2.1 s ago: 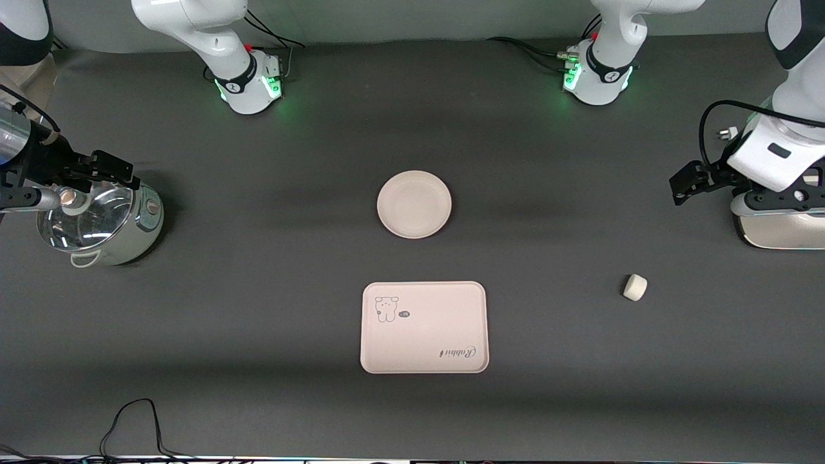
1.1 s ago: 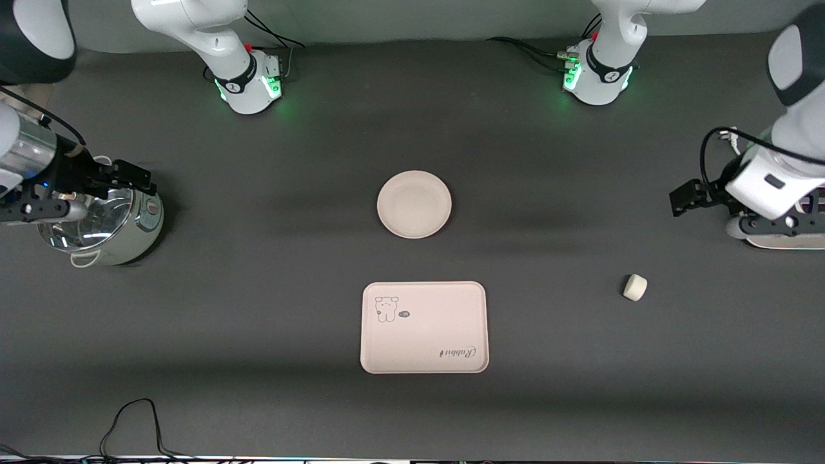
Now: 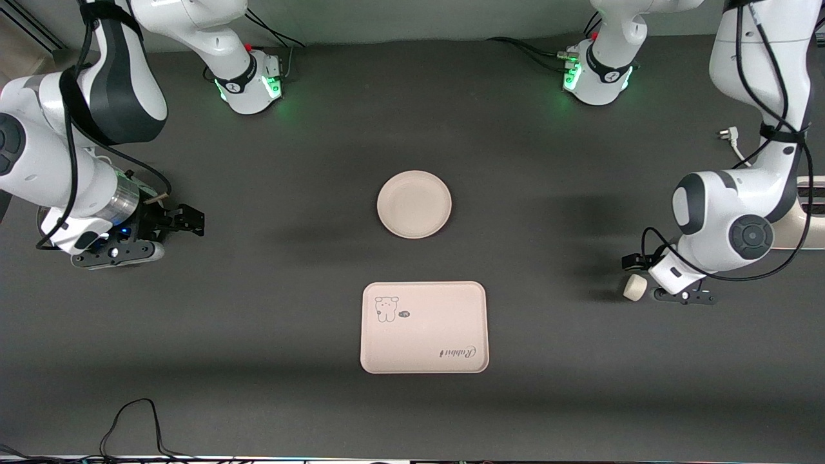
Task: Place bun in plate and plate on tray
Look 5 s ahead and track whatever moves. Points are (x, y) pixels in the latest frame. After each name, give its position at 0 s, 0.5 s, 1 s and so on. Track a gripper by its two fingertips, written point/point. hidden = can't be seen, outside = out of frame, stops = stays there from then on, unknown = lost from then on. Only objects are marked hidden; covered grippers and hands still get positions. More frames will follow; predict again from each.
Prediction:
small white bun: (634, 287) (634, 287) (635, 287) (660, 279) (717, 208) hidden hidden hidden hidden (434, 214) (434, 214)
robot's left gripper: (627, 267)/(663, 270) (618, 277)/(653, 281) (623, 286)/(640, 288) (654, 272)/(658, 272) (707, 201)/(712, 202) (573, 201)/(578, 200) (454, 193)/(458, 192) (426, 200)/(431, 198) (417, 202)/(431, 197) (411, 212)/(443, 201) (412, 209)/(444, 197)
robot's right gripper: (156, 239)/(200, 232) (153, 249)/(197, 243) (161, 246)/(204, 241) (197, 229)/(236, 222) (235, 223)/(271, 216) (260, 217)/(296, 211) (283, 212)/(318, 206) (288, 220)/(322, 215) (305, 220)/(338, 216) stops

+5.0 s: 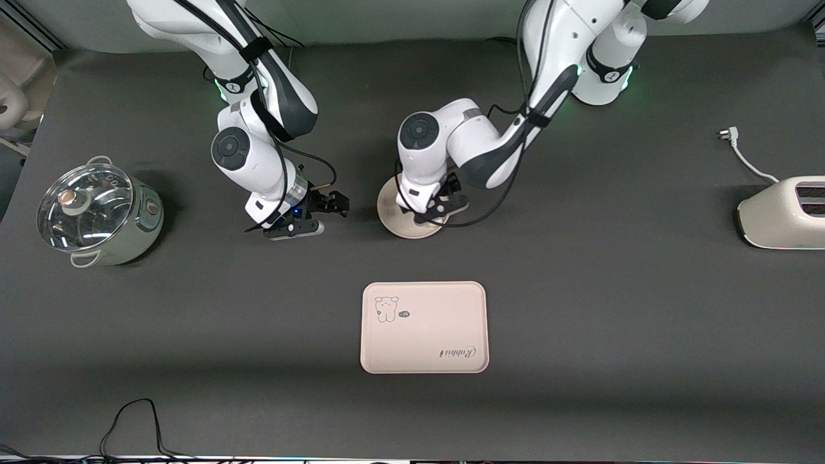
small white bun: (434, 214) (434, 214) (434, 214) (434, 214) (434, 214) (437, 221) (440, 229) (445, 245) (449, 280) (453, 315) (455, 344)
round beige plate: (414, 204) (414, 204) (414, 204) (414, 204) (414, 204) (417, 210) (421, 217) (425, 231) (429, 264) (433, 297) (434, 327)
robot's left gripper: (415, 211)/(447, 198) (511, 257)/(551, 242) (664, 262)/(714, 249) (688, 228)/(738, 215) (719, 210)/(773, 201) (718, 208)/(773, 202) (721, 200)/(776, 195) (725, 200)/(781, 194) (721, 201)/(776, 195) stops
robot's right gripper: (311, 219)/(345, 214) (336, 216)/(368, 208) (359, 212)/(390, 204) (371, 213)/(400, 205) (376, 217)/(389, 214) (382, 217)/(386, 216) (384, 225)/(386, 225) (391, 227)/(393, 226) (401, 243)/(403, 243) (392, 300)/(394, 299) (396, 331)/(398, 330)

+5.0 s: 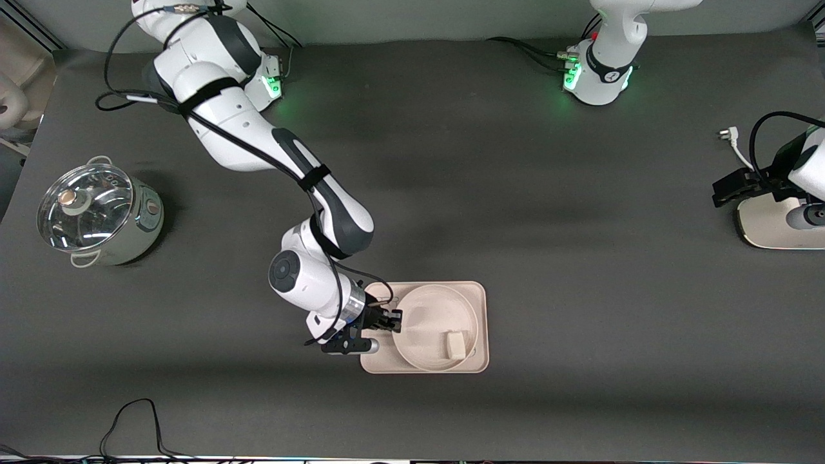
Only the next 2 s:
robot's left gripper: (717, 202)/(773, 197) (718, 202)/(773, 197) (718, 202)/(774, 197) (715, 202)/(771, 197) (701, 201)/(756, 195)
robot's right gripper: (396, 330)/(398, 330) (393, 334)/(399, 333) (355, 336)/(387, 331) (225, 270)/(268, 269) (131, 219)/(175, 221)

